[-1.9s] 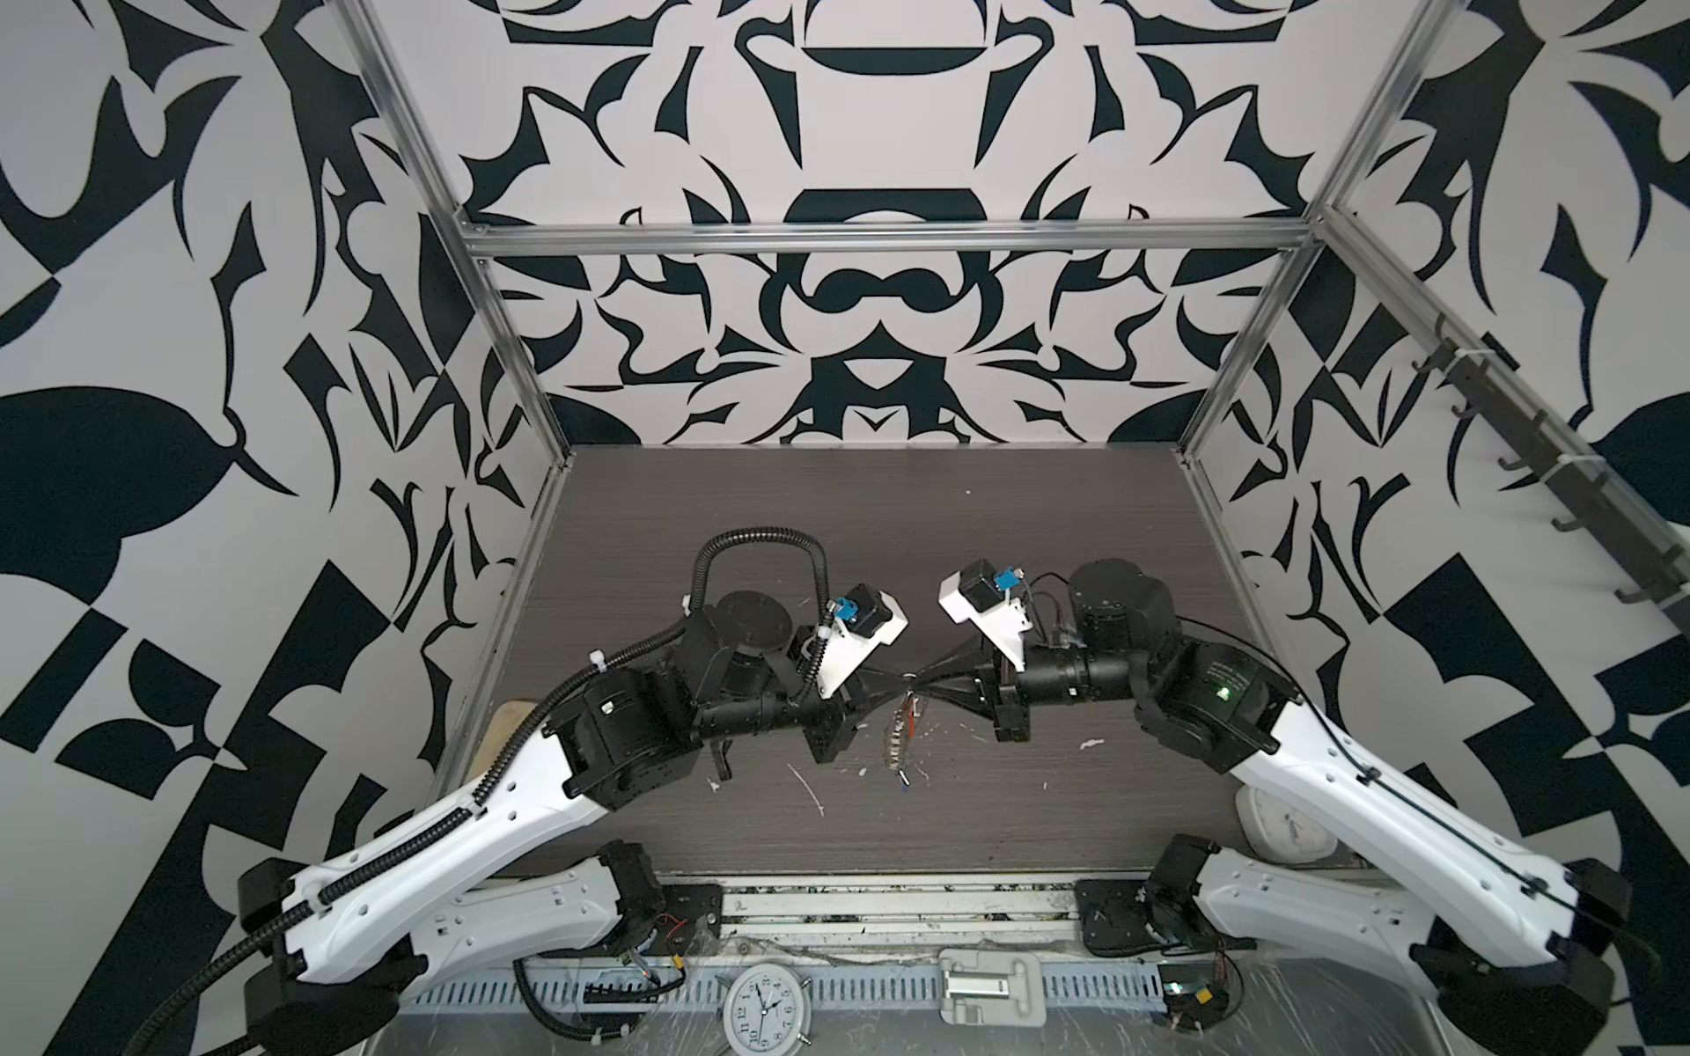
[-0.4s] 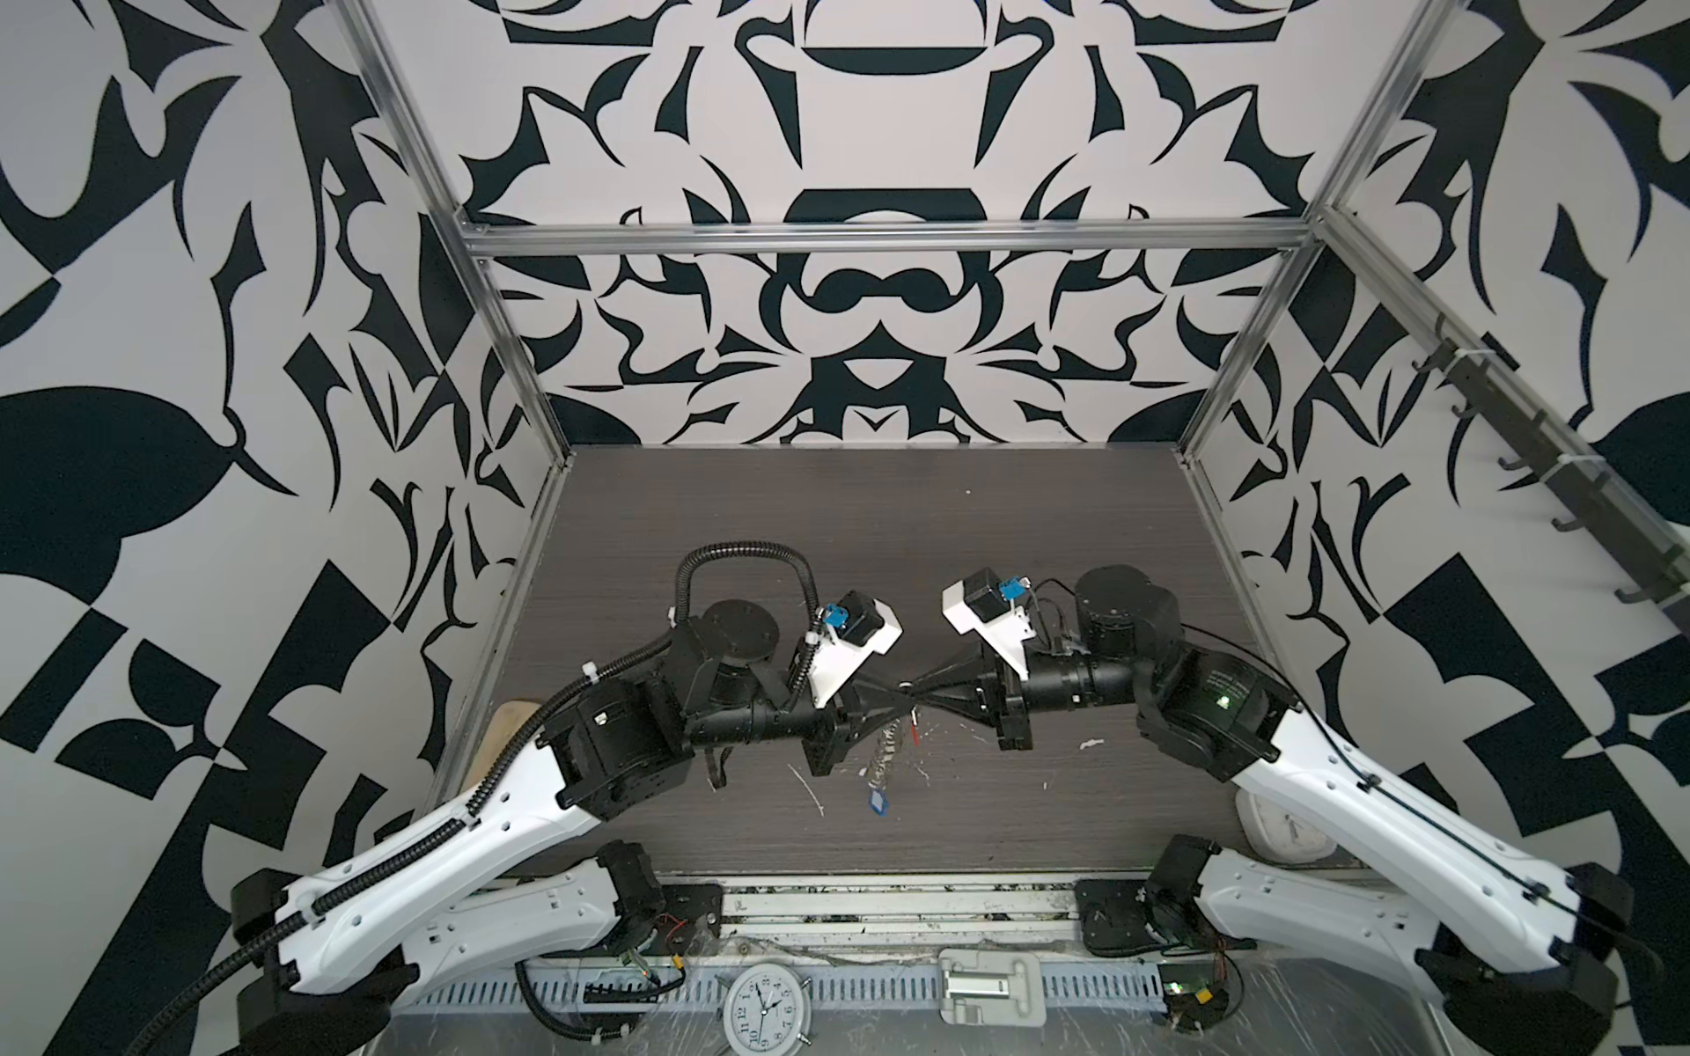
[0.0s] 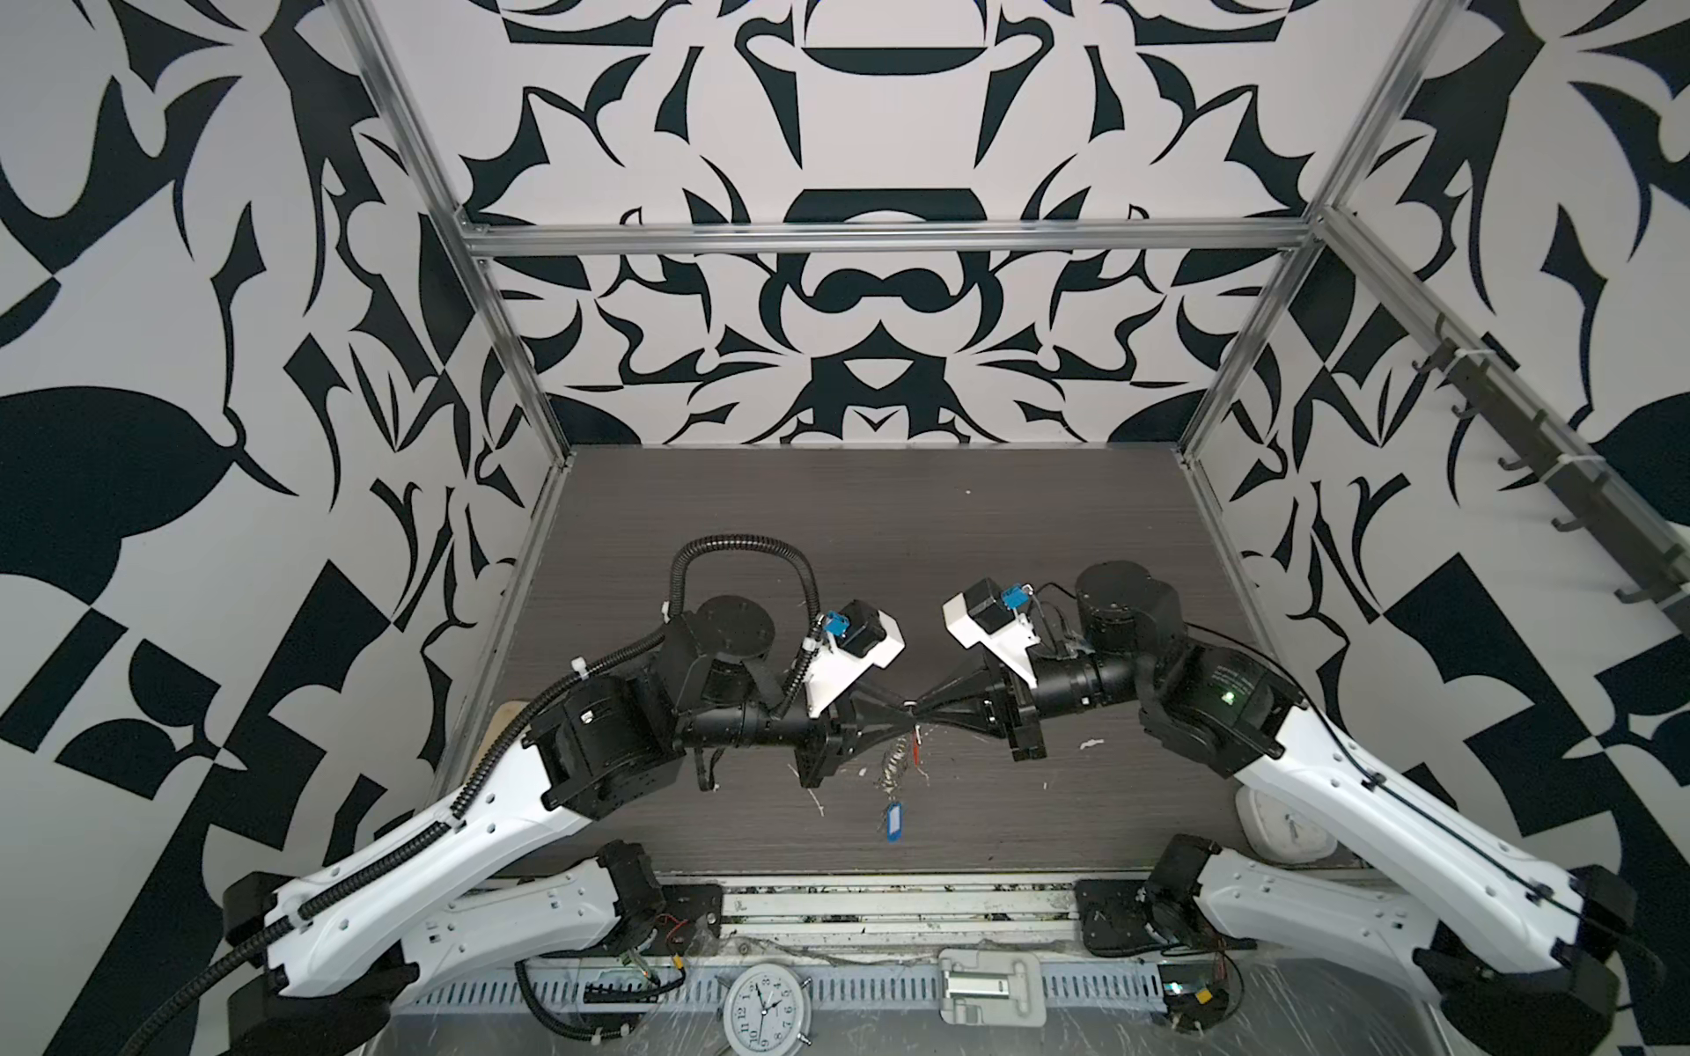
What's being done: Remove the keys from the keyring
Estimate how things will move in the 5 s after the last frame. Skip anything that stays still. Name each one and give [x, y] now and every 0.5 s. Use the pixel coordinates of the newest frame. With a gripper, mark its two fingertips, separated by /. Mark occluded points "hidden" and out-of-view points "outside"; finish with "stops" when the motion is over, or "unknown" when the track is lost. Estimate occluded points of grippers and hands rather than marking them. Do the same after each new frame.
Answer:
keyring with chain and red and blue tags: [903, 763] [908, 755] [908, 747] [887, 700] [887, 694] [887, 702] [879, 713] [879, 715] [886, 724] [879, 713] [875, 714]
robot's left gripper: [908, 707]/[914, 722] [905, 711]/[908, 720] [903, 697]/[904, 698] [884, 655]/[884, 655] [875, 643]/[875, 643] [873, 656]/[873, 656] [877, 666]/[877, 666] stops
robot's right gripper: [915, 710]/[915, 710] [913, 713]/[913, 713] [915, 703]/[915, 678] [939, 671]/[969, 616] [925, 665]/[952, 624] [910, 665]/[932, 629] [892, 700]/[903, 668] [884, 718]/[900, 674] [885, 703]/[901, 663] stops

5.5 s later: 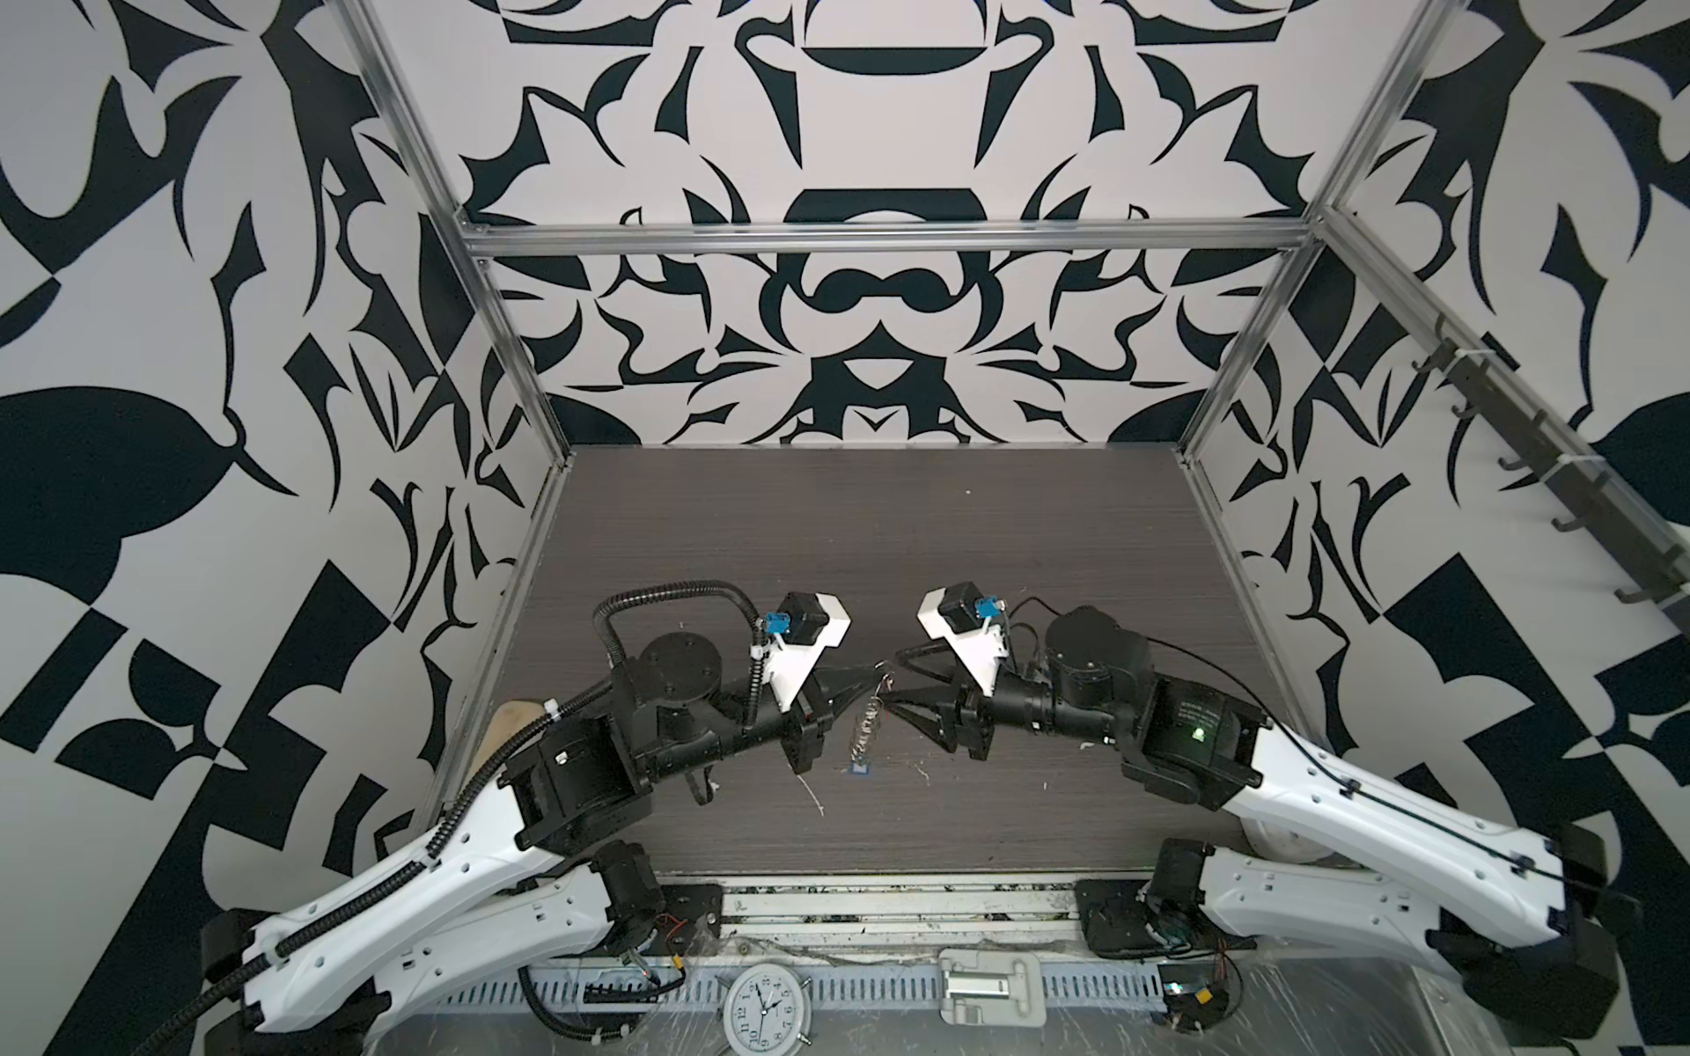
keyring with chain and red and blue tags: [871, 715] [879, 713] [892, 713] [892, 709] [890, 700] stops
robot's left gripper: [880, 671]/[881, 671] [880, 671]/[880, 671] [878, 675]/[878, 675] [874, 663]/[874, 663] [875, 657]/[875, 657] [878, 645]/[878, 645] [878, 640]/[878, 640] [875, 632]/[875, 632] [871, 633]/[872, 633] [870, 647]/[870, 647] [884, 646]/[885, 646]
robot's right gripper: [879, 698]/[895, 661] [885, 688]/[890, 677] [897, 684]/[897, 684] [906, 675]/[906, 675] [911, 670]/[911, 670] [917, 656]/[917, 655] [918, 646]/[918, 646] [919, 637]/[919, 637] [915, 637]/[915, 637] [905, 654]/[905, 654] [901, 647]/[901, 647]

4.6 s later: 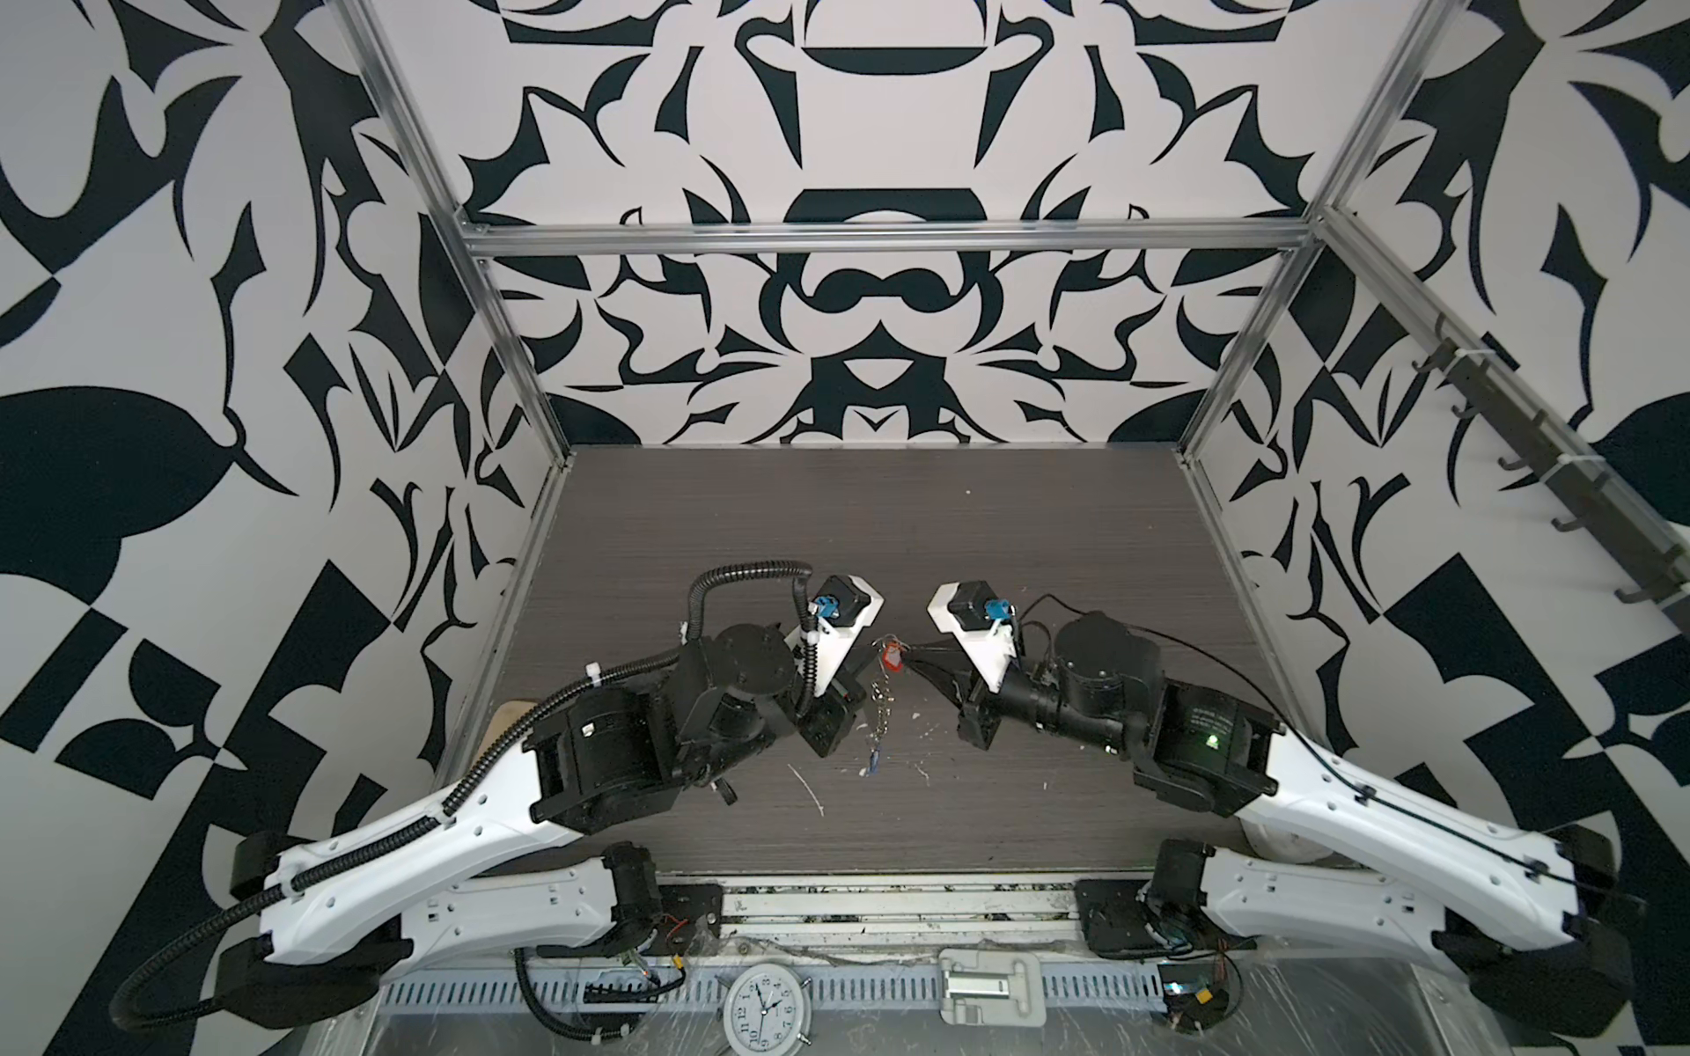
robot's right gripper: [904, 653]/[904, 653] [902, 648]/[903, 645] [895, 660]/[909, 634] [895, 675]/[912, 640] [888, 682]/[906, 646] [920, 675]/[939, 637] [885, 688]/[904, 648] [875, 674]/[887, 651] [886, 662]/[887, 661] [897, 661]/[898, 660] [906, 649]/[907, 648]

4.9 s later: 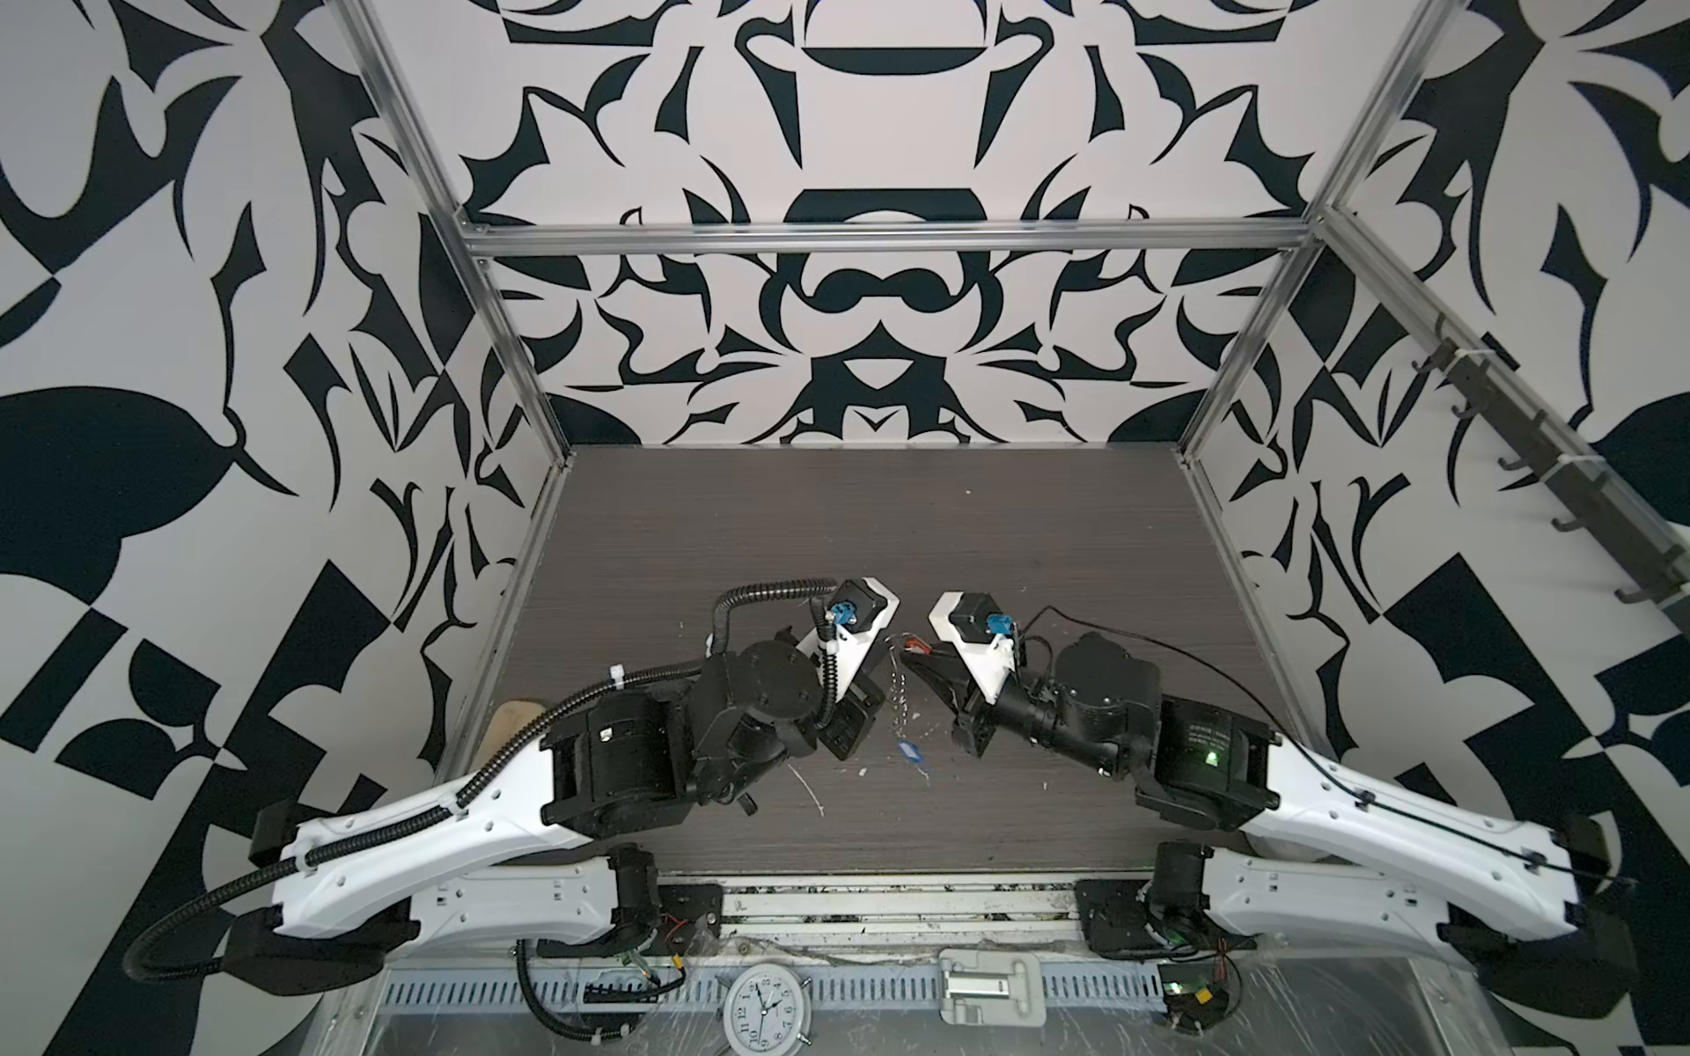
keyring with chain and red and blue tags: [906, 692] [911, 694] [906, 671] [907, 679] [903, 690] [894, 703] [904, 708] [914, 713] [898, 721] [900, 742] [900, 715]
robot's left gripper: [881, 638]/[881, 638] [884, 627]/[884, 627] [885, 623]/[885, 623] [889, 630]/[889, 630] [898, 647]/[898, 647] [901, 650]/[901, 650] [895, 641]/[895, 641] [900, 662]/[901, 663] [902, 682]/[902, 682] stops

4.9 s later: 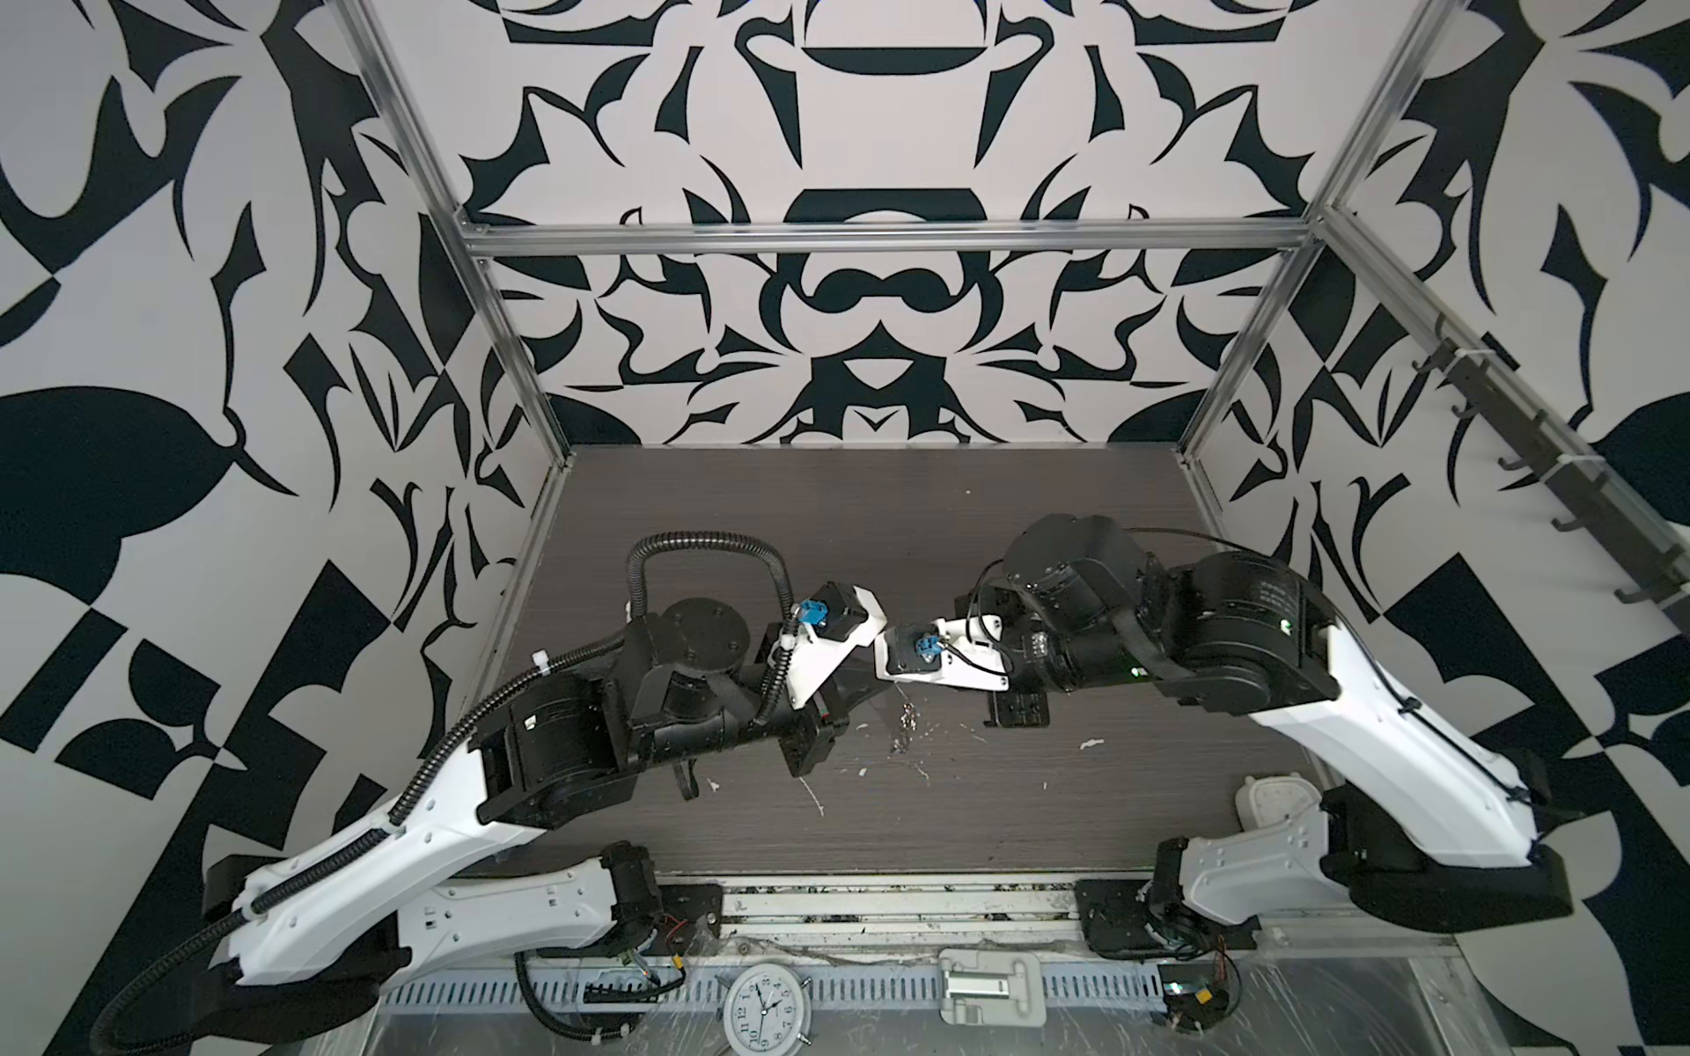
keyring with chain and red and blue tags: [903, 713] [887, 726] [899, 747] [892, 727] [879, 730] [893, 722] [892, 686] [898, 684] [902, 720] stops
robot's left gripper: [891, 676]/[891, 676] [889, 686]/[889, 686] [899, 691]/[899, 692] [892, 691]/[892, 691] [887, 678]/[887, 678] [892, 664]/[892, 664] [898, 643]/[898, 643] [894, 647]/[894, 647] [900, 684]/[900, 684] stops
robot's right gripper: [916, 674]/[916, 673] [903, 665]/[903, 663] [905, 666]/[905, 664] [888, 672]/[888, 646] [866, 662]/[867, 623] [811, 661]/[812, 619] [818, 651]/[826, 599] [893, 628]/[915, 578] [947, 628]/[960, 588] [911, 683]/[910, 656] [910, 686]/[909, 671]

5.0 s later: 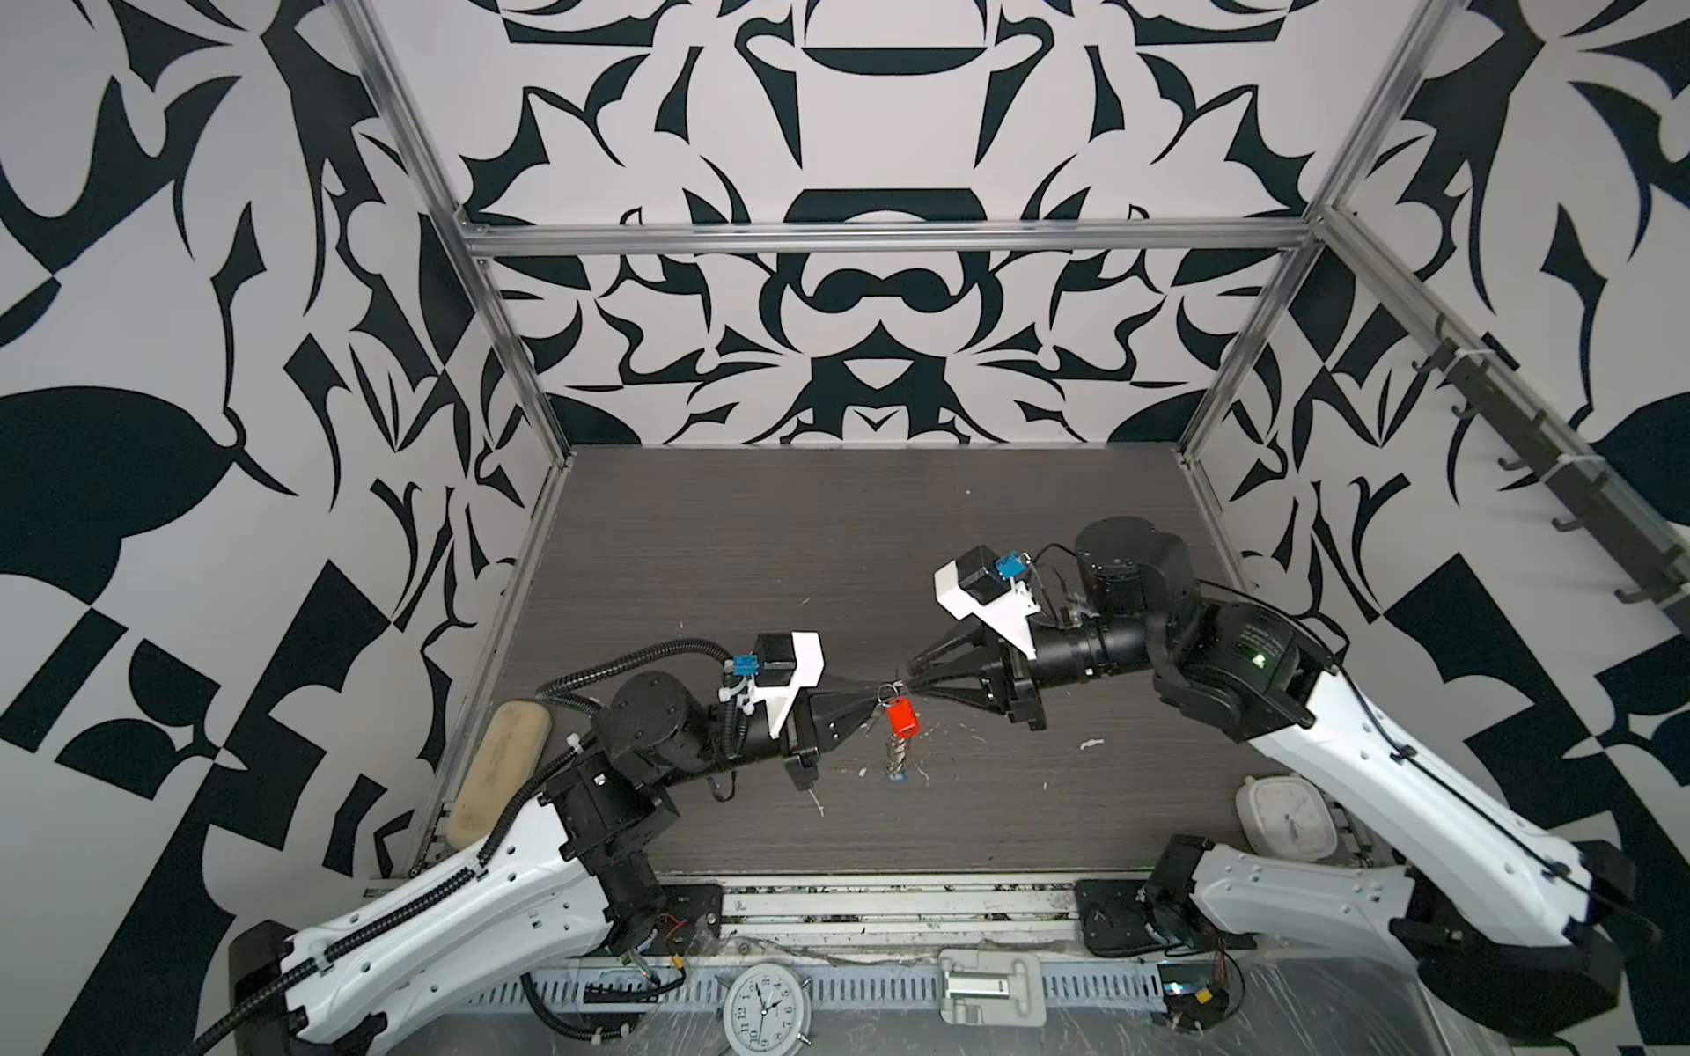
keyring with chain and red and blue tags: [900, 726] [899, 724] [896, 727] [895, 710] [897, 695] [900, 692] [890, 705] [887, 708] [895, 709] [922, 710] [940, 698]
robot's left gripper: [896, 688]/[896, 688] [896, 687]/[896, 687] [893, 683]/[893, 684] [855, 644]/[872, 671] [839, 622]/[876, 665] [859, 646]/[892, 691] [886, 673]/[887, 674] [875, 677]/[876, 677] [892, 689]/[893, 690] [904, 690]/[904, 691] [927, 671]/[927, 671]
robot's right gripper: [910, 686]/[909, 671] [901, 689]/[901, 682] [897, 687]/[897, 687] [903, 663]/[903, 663] [908, 663]/[908, 663] [911, 659]/[911, 659] [908, 665]/[908, 665] [907, 665]/[907, 665] [915, 658]/[915, 658] [913, 653]/[913, 653] [904, 638]/[904, 638]

